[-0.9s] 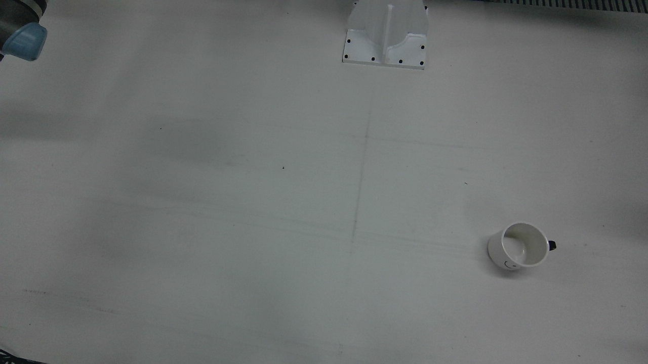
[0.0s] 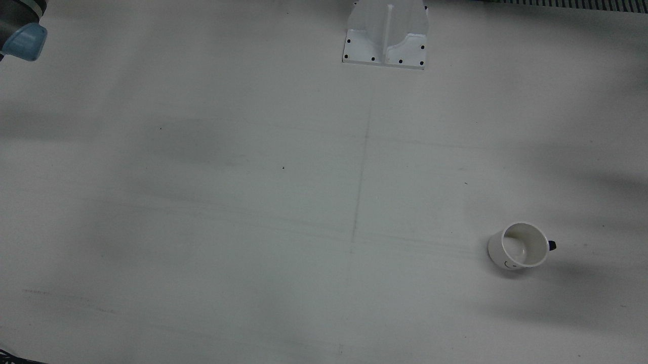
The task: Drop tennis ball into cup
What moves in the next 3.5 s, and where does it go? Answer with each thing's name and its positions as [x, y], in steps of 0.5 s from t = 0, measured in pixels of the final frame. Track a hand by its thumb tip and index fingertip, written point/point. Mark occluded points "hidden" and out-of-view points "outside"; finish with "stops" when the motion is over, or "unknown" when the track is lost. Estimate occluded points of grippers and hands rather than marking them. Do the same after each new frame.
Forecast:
yellow tennis ball: hidden hidden [547, 212] [537, 223] [522, 239] [517, 247] stops
white robot hand: outside outside [514, 185]/[489, 245] [514, 188]/[491, 251] [514, 192]/[493, 261] outside outside outside

